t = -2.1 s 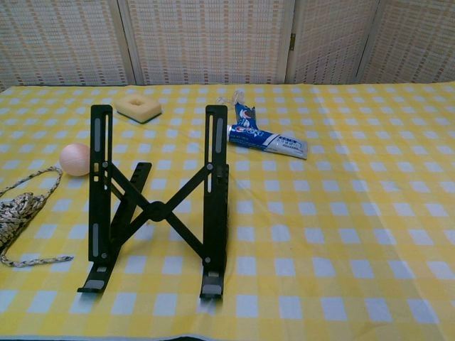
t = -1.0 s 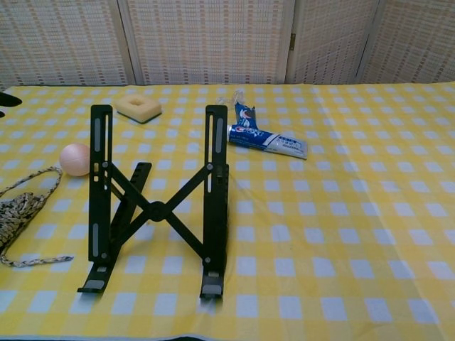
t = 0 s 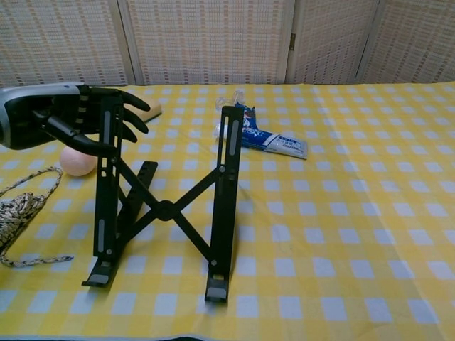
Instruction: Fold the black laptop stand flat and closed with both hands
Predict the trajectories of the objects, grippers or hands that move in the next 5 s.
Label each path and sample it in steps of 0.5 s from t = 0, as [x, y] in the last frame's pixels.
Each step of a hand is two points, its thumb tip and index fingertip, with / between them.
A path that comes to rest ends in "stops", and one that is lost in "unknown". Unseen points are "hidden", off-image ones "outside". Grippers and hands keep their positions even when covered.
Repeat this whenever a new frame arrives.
black folding laptop stand: [166, 201] [162, 203] [155, 208] [151, 212] [150, 213] [150, 213] [145, 220] [142, 227] stops
left robot hand: [117, 151]/[149, 109] [101, 153]/[135, 126] [71, 171]/[113, 148] [40, 195]/[96, 162] [36, 198]/[92, 164] [41, 183]/[95, 150] [40, 176]/[101, 136] [41, 180]/[101, 140] [42, 185]/[102, 142] [46, 191]/[104, 144] [50, 223]/[105, 167]
right robot hand: outside [454, 135]/[425, 65] [404, 153]/[362, 77] [320, 184]/[258, 97] [250, 168]/[198, 112] [230, 180]/[181, 142] [229, 187]/[182, 158] [226, 200]/[182, 177] [229, 214]/[189, 187] [245, 221]/[205, 179] [271, 192]/[207, 131]

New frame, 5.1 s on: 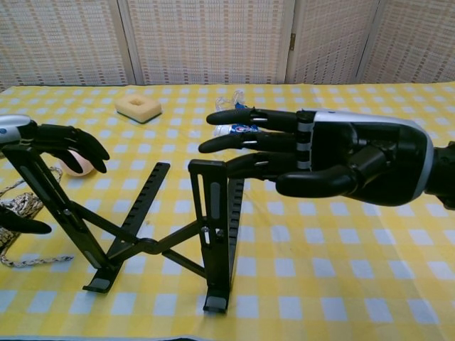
left robot hand: [50, 230]/[105, 172] [80, 256]/[106, 216] [87, 257]/[102, 225] [94, 257]/[103, 236] [96, 255]/[100, 240] [94, 254]/[96, 241] [95, 256]/[93, 244] [97, 253]/[98, 239] [97, 254]/[97, 240] [97, 256]/[97, 238] [96, 259]/[96, 236]
right robot hand: [277, 185]/[207, 119] [280, 171]/[219, 115] [279, 177]/[222, 122] [279, 179]/[225, 125] [279, 179]/[226, 126] [278, 180]/[226, 129] [279, 184]/[227, 131] [255, 203]/[203, 149] [245, 227]/[206, 171] [213, 223]/[185, 181] [210, 216]/[181, 191]

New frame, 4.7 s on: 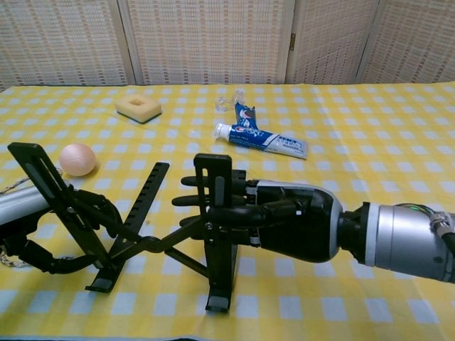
black folding laptop stand: [146, 227] [148, 229] [144, 235] [145, 234] [149, 231] [161, 219] [172, 220] [178, 232] stops
left robot hand: [97, 257]/[96, 237] [95, 260]/[96, 235] [91, 261]/[99, 228] [74, 241]/[114, 187] [32, 194]/[69, 114] [12, 171]/[46, 93] [16, 159]/[51, 85] [65, 168]/[108, 102] [110, 184]/[157, 125] [127, 191]/[171, 135] [136, 196]/[180, 142]
right robot hand: [208, 215]/[181, 181] [211, 217]/[181, 198] [212, 243]/[181, 193] [206, 245]/[182, 168] [196, 216]/[182, 142] [209, 175]/[205, 111] [242, 129]/[243, 62] [286, 120]/[275, 58] [284, 172]/[259, 140] [264, 207]/[241, 182] [255, 222]/[233, 199]

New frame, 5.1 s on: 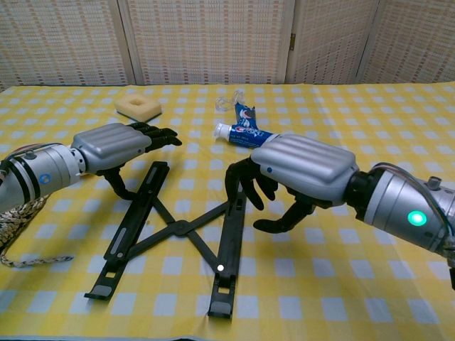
black folding laptop stand: [179, 232] [181, 233] [183, 235] [183, 235] [182, 236] [190, 238] [190, 242] [190, 242] [190, 242] [193, 238] [199, 232]
left robot hand: [137, 197]/[181, 143] [140, 197]/[182, 144] [141, 199]/[181, 144] [143, 201]/[182, 145] [152, 204]/[190, 146] [170, 205]/[208, 145] [149, 186]/[181, 124] [130, 178]/[161, 114] [120, 178]/[149, 114] [113, 177]/[142, 113] [103, 169]/[130, 104]
right robot hand: [254, 224]/[232, 202] [255, 238]/[232, 217] [249, 250]/[224, 227] [241, 251]/[216, 227] [226, 247]/[200, 223] [218, 244]/[194, 221] [225, 244]/[160, 190] [234, 252]/[152, 214] [223, 250]/[147, 223] [221, 246]/[165, 227] [238, 220]/[186, 185]

